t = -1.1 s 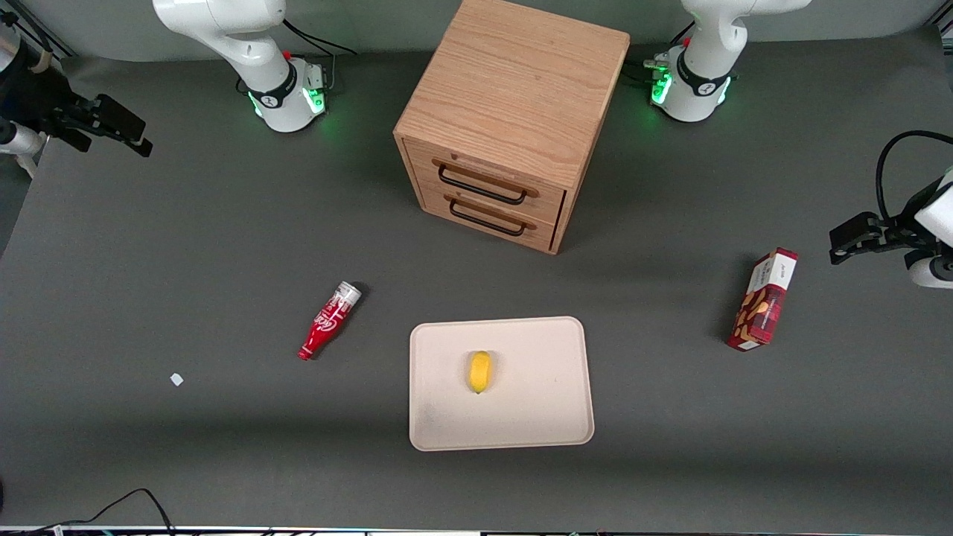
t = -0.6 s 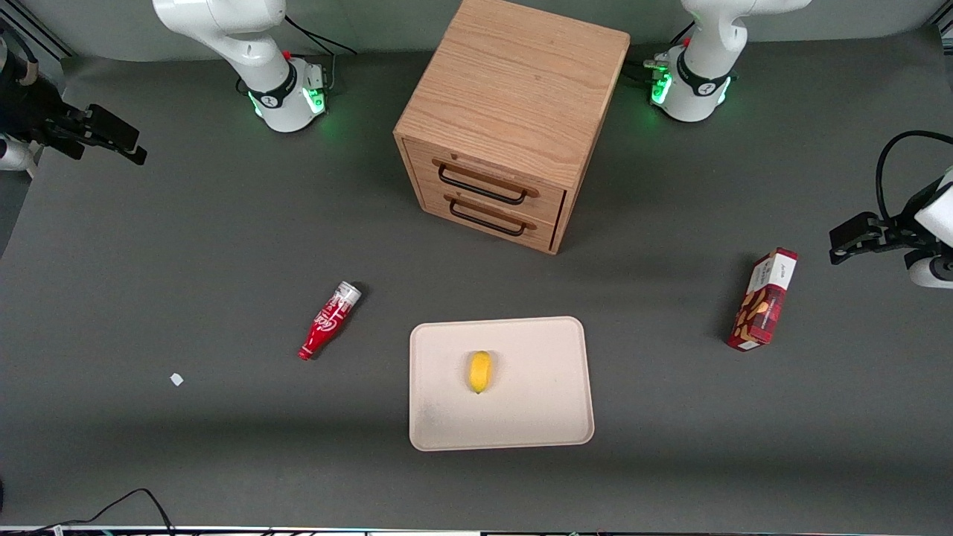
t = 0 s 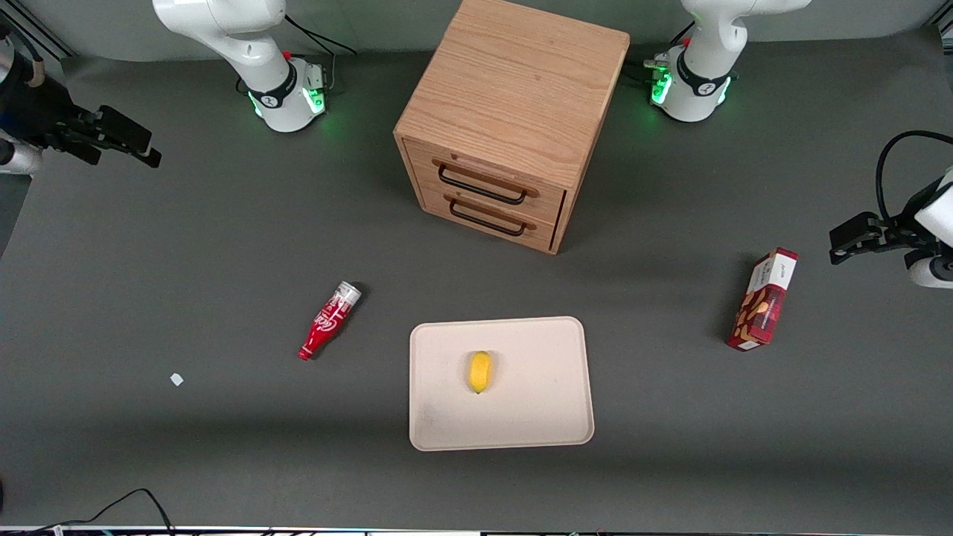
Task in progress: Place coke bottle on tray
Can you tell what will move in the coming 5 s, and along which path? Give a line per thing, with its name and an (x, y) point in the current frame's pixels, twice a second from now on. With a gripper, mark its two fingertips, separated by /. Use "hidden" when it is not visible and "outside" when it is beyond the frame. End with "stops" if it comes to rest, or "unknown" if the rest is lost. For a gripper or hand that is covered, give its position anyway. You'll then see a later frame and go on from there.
red coke bottle: (331, 319) (331, 319) (331, 319) (331, 319) (331, 319) (332, 319) (322, 320) (308, 298) (346, 292) (414, 355) (427, 376)
gripper: (102, 159)/(157, 161) (187, 216)/(234, 236) (284, 290)/(319, 317) (314, 301)/(343, 326) (320, 303)/(348, 327) (328, 310)/(346, 325) (316, 311)/(335, 323) (251, 275)/(280, 282) (345, 284)/(374, 282) (410, 348)/(432, 350) (423, 370)/(444, 374)

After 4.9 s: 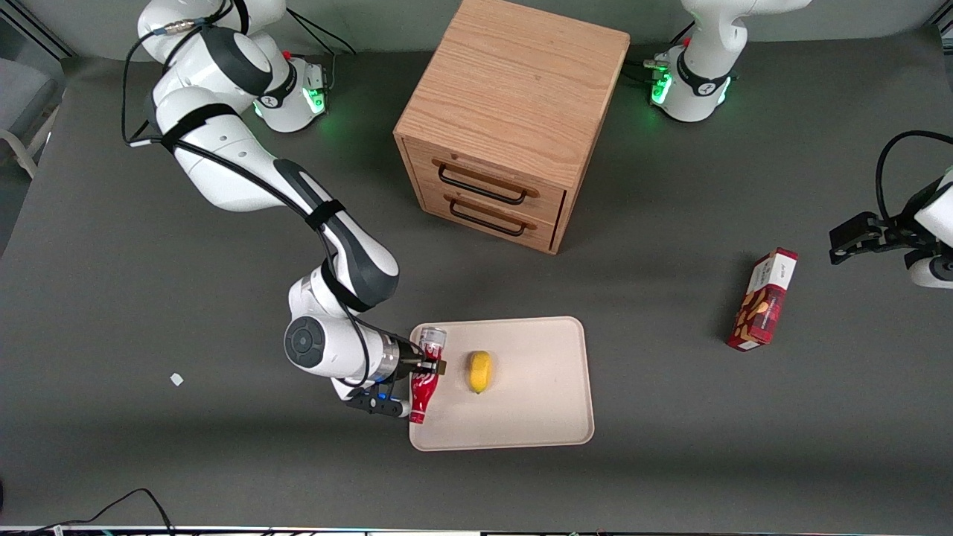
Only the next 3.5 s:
red coke bottle: (426, 374) (429, 384) (434, 384) (438, 387) (446, 389) (454, 390) stops
gripper: (422, 365)/(443, 368) (425, 377)/(445, 381) (429, 377)/(449, 381) (413, 380)/(450, 384) (398, 378)/(439, 382) (293, 315)/(346, 322) (141, 211)/(203, 220) (102, 155)/(158, 162)

